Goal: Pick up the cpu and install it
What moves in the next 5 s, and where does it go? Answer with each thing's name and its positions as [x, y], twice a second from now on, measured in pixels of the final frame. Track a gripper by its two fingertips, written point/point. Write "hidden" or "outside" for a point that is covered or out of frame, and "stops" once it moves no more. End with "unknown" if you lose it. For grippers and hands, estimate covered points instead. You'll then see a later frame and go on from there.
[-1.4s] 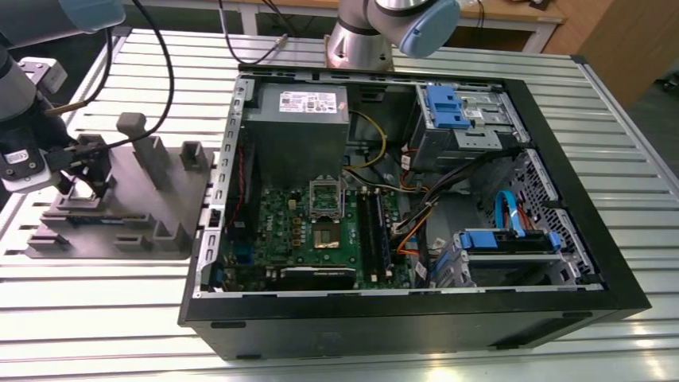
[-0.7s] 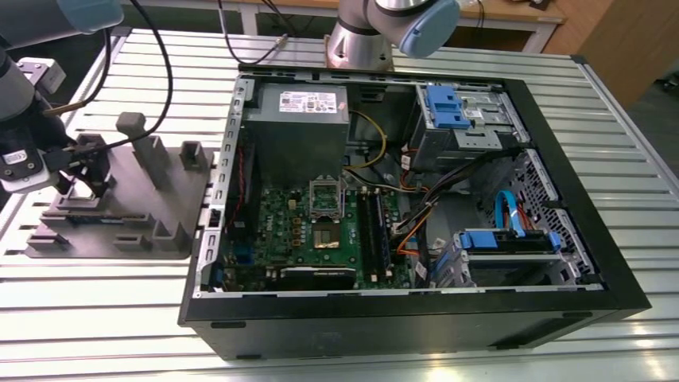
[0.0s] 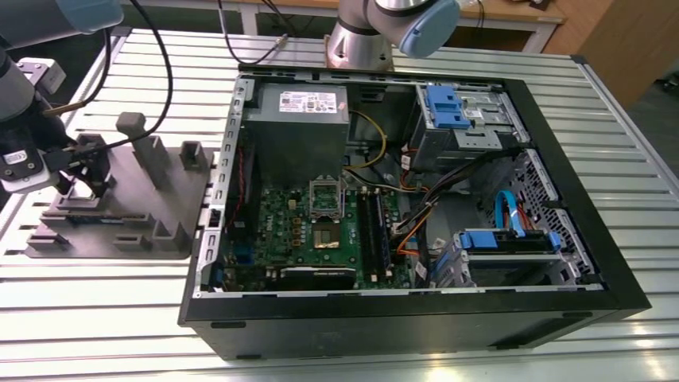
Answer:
silver square CPU: [81, 191] [80, 191] [78, 190] [75, 186] [72, 182] [69, 179] [66, 175] [64, 173] [62, 170] [60, 168] [55, 164]
gripper: [109, 199]/[78, 198] [108, 199]/[79, 198] [106, 199]/[81, 198] [102, 193]/[76, 193] [96, 187]/[70, 187] [94, 185]/[68, 184] [94, 184]/[67, 184] [94, 184]/[67, 183] [92, 183]/[66, 182] [88, 178]/[61, 177] [84, 172]/[56, 172]

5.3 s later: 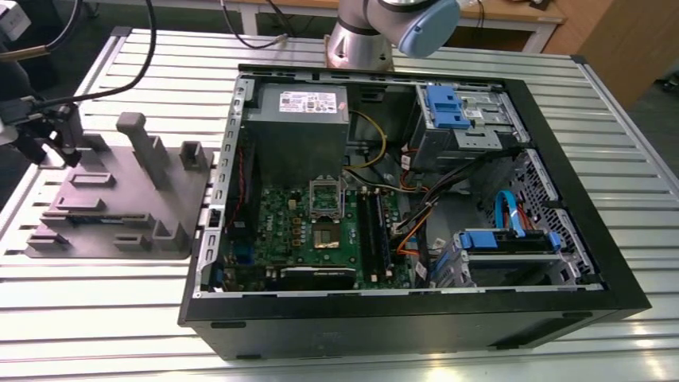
silver square CPU: [52, 161] [50, 162] [49, 162] [47, 160] [45, 158] [44, 156] [42, 153] [40, 151] [37, 148] [34, 145] [31, 141]
gripper: [82, 170]/[54, 170] [80, 173]/[52, 173] [80, 173]/[52, 172] [78, 171]/[50, 170] [76, 169]/[48, 168] [74, 166]/[45, 166] [72, 164]/[44, 164] [70, 162]/[41, 161] [68, 159]/[39, 158] [66, 156]/[36, 156] [64, 154]/[34, 153]

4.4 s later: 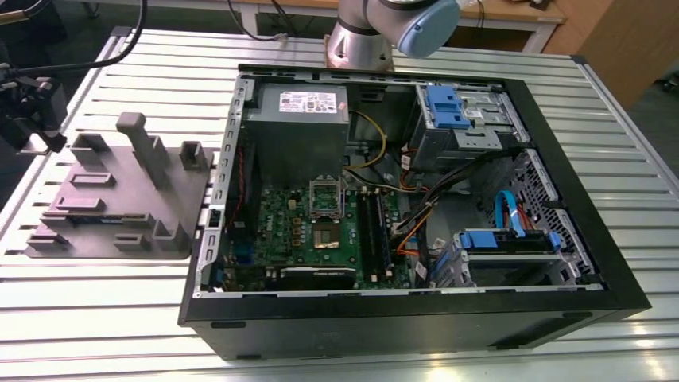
silver square CPU: [35, 145] [31, 142] [28, 138] [24, 135] [20, 130] [16, 124] [8, 116] [3, 108] [1, 100] hidden hidden
gripper: [67, 157]/[37, 156] [64, 154]/[34, 153] [62, 151]/[32, 150] [59, 147]/[28, 146] [55, 142]/[24, 141] [50, 136]/[18, 135] [44, 129]/[12, 128] [39, 122]/[6, 121] [34, 115]/outside [28, 107]/outside [21, 99]/outside

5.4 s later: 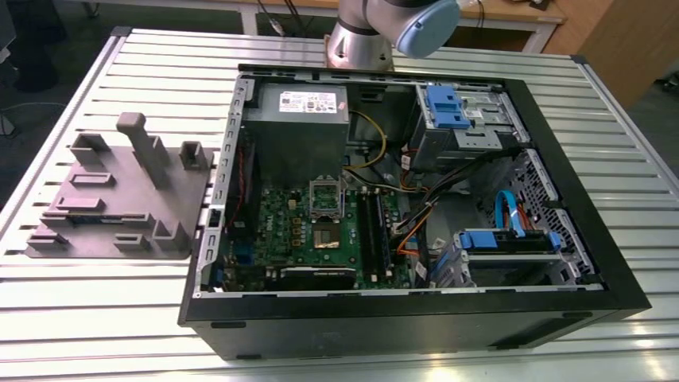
silver square CPU: hidden hidden hidden hidden [0, 79] [4, 80] [7, 82] [7, 86] [14, 87] [22, 88] [30, 88]
gripper: [17, 94]/outside [17, 94]/outside [17, 94]/outside [22, 94]/outside [31, 94]/outside [41, 95]/[6, 93] [40, 98]/[5, 97] [41, 102]/[4, 101] [48, 102]/[12, 101] [57, 102]/[20, 101] [64, 102]/[28, 101]

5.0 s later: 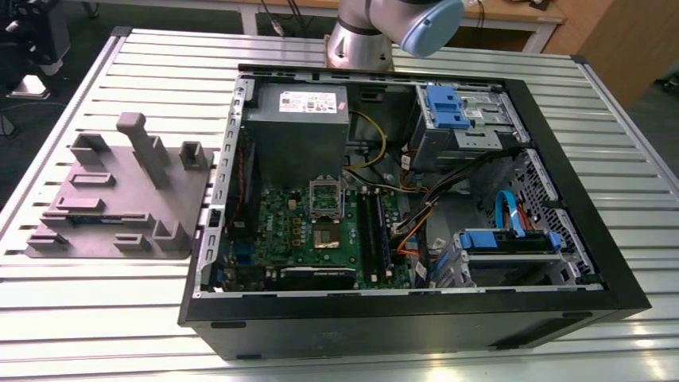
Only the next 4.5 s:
silver square CPU: [30, 88] [35, 88] [41, 88] [47, 88] [52, 88] [56, 88] [63, 88] [70, 89] [77, 89] [84, 88]
gripper: [64, 102]/[28, 101] [70, 102]/[34, 101] [75, 102]/[39, 101] [80, 102]/[44, 101] [85, 103]/[49, 101] [89, 103]/[54, 101] [95, 103]/[60, 101] [103, 103]/[67, 102] [109, 103]/[74, 102] [116, 103]/[80, 102]

